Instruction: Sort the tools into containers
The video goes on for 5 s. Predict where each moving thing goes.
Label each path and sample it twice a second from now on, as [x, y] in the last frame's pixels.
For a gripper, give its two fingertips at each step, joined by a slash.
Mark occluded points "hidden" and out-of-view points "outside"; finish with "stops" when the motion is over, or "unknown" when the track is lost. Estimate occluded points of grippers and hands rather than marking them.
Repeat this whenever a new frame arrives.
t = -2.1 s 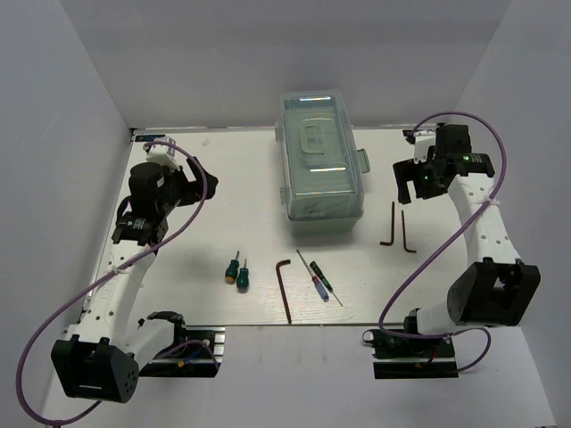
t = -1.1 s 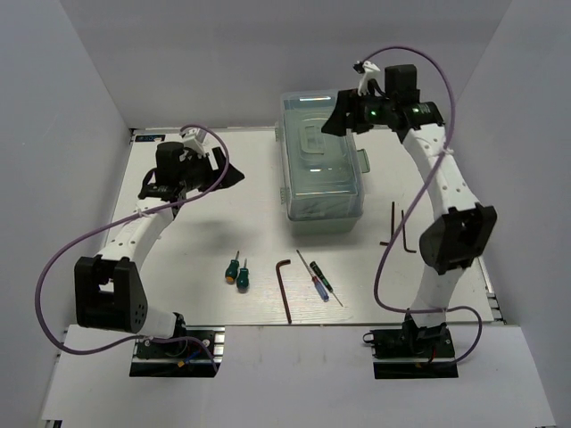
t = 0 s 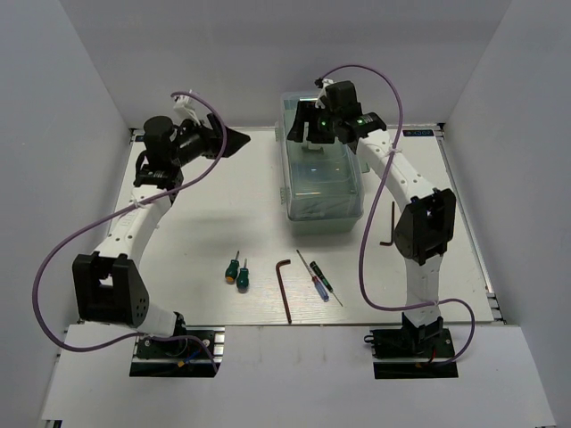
green toolbox with clear lid: [322, 162] [322, 162] [321, 162] [321, 162] [321, 162] [321, 162] [321, 162] [321, 162] [314, 160] [291, 156] [285, 160]
robot's left gripper: [233, 137]/[249, 137] [251, 115]/[264, 112] [290, 122]/[300, 118] [300, 126]/[311, 119] [303, 134]/[312, 128] [308, 138]/[311, 136] [308, 138]/[311, 136] [309, 138]/[311, 136] [292, 132]/[295, 130] [223, 144]/[225, 143] [173, 152]/[189, 141]
robot's right gripper: [289, 138]/[309, 139] [292, 134]/[306, 138] [294, 129]/[306, 135] [295, 131]/[306, 136] [314, 132]/[327, 135] [376, 142]/[395, 146] [360, 154]/[371, 160] [357, 162]/[363, 166] [363, 161]/[364, 162] [369, 166]/[372, 167] [396, 171]/[411, 172]

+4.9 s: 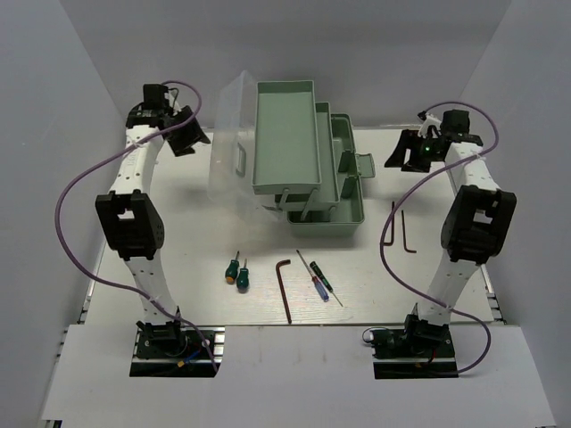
green toolbox with clear lid: [287, 158] [279, 167] [278, 167] [278, 167] [278, 167] [278, 167] [278, 167] [278, 167] [274, 166] stops
medium dark hex key: [392, 226] [392, 226] [392, 226] [393, 215] [342, 167] hidden hidden hidden hidden hidden hidden
thin dark hex key: [406, 234] [406, 234] [406, 234] [406, 234] [406, 234] [406, 234] [406, 234] [406, 234] [404, 233] [397, 227] [350, 164]
large brown hex key: [283, 289] [283, 289] [283, 289] [283, 289] [283, 289] [286, 289] [305, 265] [343, 185] [320, 185] [322, 198] [322, 198]
robot's left gripper: [193, 151]/[208, 142] [193, 142]/[193, 142] [240, 229]/[249, 230] [272, 266]/[287, 271] [270, 279]/[289, 285] [285, 281]/[287, 282] [308, 257]/[311, 258] [343, 171]/[345, 172] [318, 168]/[333, 172] [310, 174]/[319, 178] [257, 266]/[274, 273]
robot's right gripper: [385, 165]/[401, 169] [403, 220]/[408, 220] [388, 231]/[397, 231] [395, 222]/[395, 222] [345, 166]/[345, 166] [335, 172]/[347, 171] [400, 196]/[421, 201] [390, 230]/[410, 233] [395, 235]/[408, 236] [396, 230]/[396, 230] [354, 162]/[354, 162]

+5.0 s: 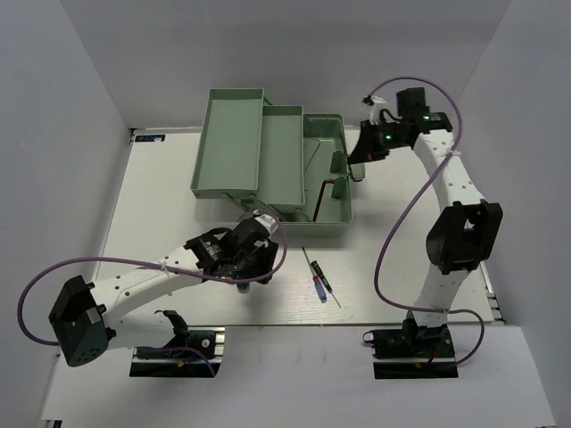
thin dark hex key: [349, 161] [330, 202] [327, 204] [327, 204] [327, 204] [327, 204] [327, 204] hidden [326, 204] stops
stubby green screwdriver: [243, 276] [243, 276] [243, 276] [244, 276] hidden hidden [286, 173] [289, 169] stops
robot's left gripper: [253, 269]/[270, 275] [232, 274]/[254, 278] [239, 272]/[256, 275] [242, 273]/[252, 275] [290, 221]/[298, 225] [300, 165]/[309, 167] [278, 152]/[300, 158] [226, 215]/[227, 215] [192, 231]/[209, 229] [180, 235]/[197, 233] [179, 237]/[196, 235]
robot's right gripper: [348, 162]/[348, 162] [322, 179]/[331, 178] [333, 219]/[339, 216] [336, 229]/[341, 226] [341, 231]/[346, 225] [341, 239]/[346, 230] [316, 258]/[319, 246] [297, 259]/[297, 258] [235, 287]/[252, 277] [212, 279]/[234, 270] [217, 272]/[238, 263]

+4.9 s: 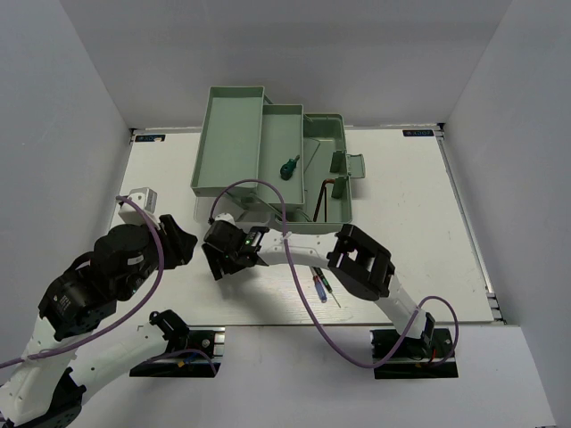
stubby green screwdriver with orange cap: hidden [222, 263] [222, 263] [221, 261] [220, 260] [226, 268] [236, 277] hidden hidden [265, 174] [265, 173]
robot's left gripper: [179, 237]/[196, 235] [191, 247]/[195, 246] [216, 263]/[242, 264] [214, 257]/[239, 261] [214, 256]/[231, 260] [225, 261]/[232, 262] [240, 271]/[247, 273] [288, 201]/[295, 205] [284, 158]/[292, 160] [279, 153]/[299, 161] [249, 209]/[271, 217]
robot's right gripper: [217, 273]/[238, 263] [250, 297]/[256, 284] [281, 268]/[281, 268] [306, 264]/[307, 262] [314, 257]/[315, 255] [319, 252]/[320, 250] [323, 249]/[324, 246] [333, 251]/[333, 251] [336, 272]/[342, 262] [328, 278]/[333, 270] [322, 278]/[328, 270]

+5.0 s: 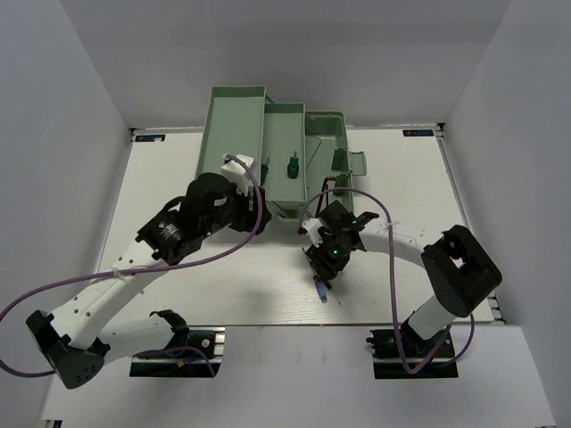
black and green precision screwdriver: [325, 281] [331, 275] [335, 222] [268, 147] [227, 153] [211, 165] [210, 165] [210, 165] hidden [210, 165] [209, 164]
blue and red screwdriver: [316, 278] [314, 278] [314, 278] [314, 278] [314, 278] [314, 278] [309, 279] [304, 271] hidden [232, 136] [233, 138]
robot's left gripper: [248, 206]/[271, 215] [249, 248]/[274, 254] [272, 275]/[297, 282] [289, 278]/[313, 282] [293, 283]/[318, 287] [302, 277]/[329, 280] [306, 282]/[317, 283] [296, 290]/[300, 290] [269, 161]/[274, 160] [228, 140]/[244, 138] [193, 145]/[194, 144]
robot's right gripper: [322, 279]/[328, 271] [319, 269]/[321, 266] [328, 235]/[330, 233] [260, 121]/[262, 120] [227, 139]/[237, 138] [301, 146]/[310, 145] [334, 175]/[343, 176] [344, 188]/[354, 189] [353, 213]/[365, 205] [337, 230]/[339, 213] [267, 256]/[259, 236]

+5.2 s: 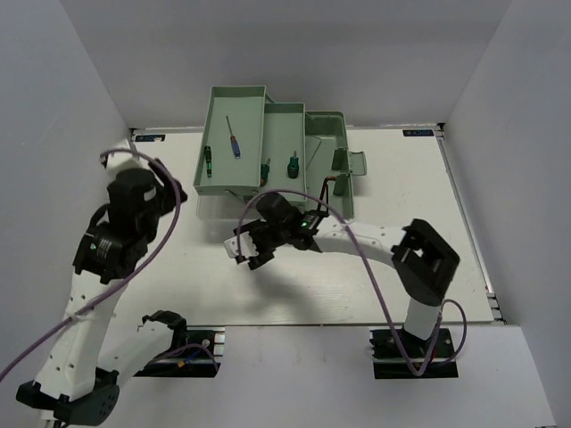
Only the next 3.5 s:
green toolbox with clear lid: [275, 164] [275, 163] [277, 160] [291, 158] [302, 162] [307, 165] [318, 163] [342, 166]
large brown hex key: [324, 195] [324, 195] [325, 192] [338, 188] hidden hidden hidden hidden
stubby green screwdriver: [293, 166] [293, 166] [296, 163] [313, 157] [333, 168] hidden hidden hidden
stubby green screwdriver with orange cap: [265, 173] [265, 172] [269, 170] [305, 157] hidden hidden hidden hidden
black and green precision screwdriver: [209, 164] [209, 163] [213, 163] [233, 159] [270, 165] [284, 166] [293, 165] [324, 174]
blue and red screwdriver: [233, 139] [234, 137] [239, 137] [256, 132] [281, 141] [297, 144] [315, 145] [342, 156]
robot's left gripper: [155, 195]/[179, 182] [169, 255]/[190, 239] [178, 271]/[195, 256] [202, 273]/[216, 258] [220, 227]/[231, 212] [225, 214]/[236, 200] [237, 164]/[248, 153] [289, 141]/[299, 133]
robot's right gripper: [246, 257]/[239, 238] [213, 223]/[209, 205] [225, 222]/[225, 222] [245, 214]/[245, 214] [259, 228]/[259, 227] [265, 218]/[265, 213] [358, 130]/[358, 130] [405, 176]/[411, 176]

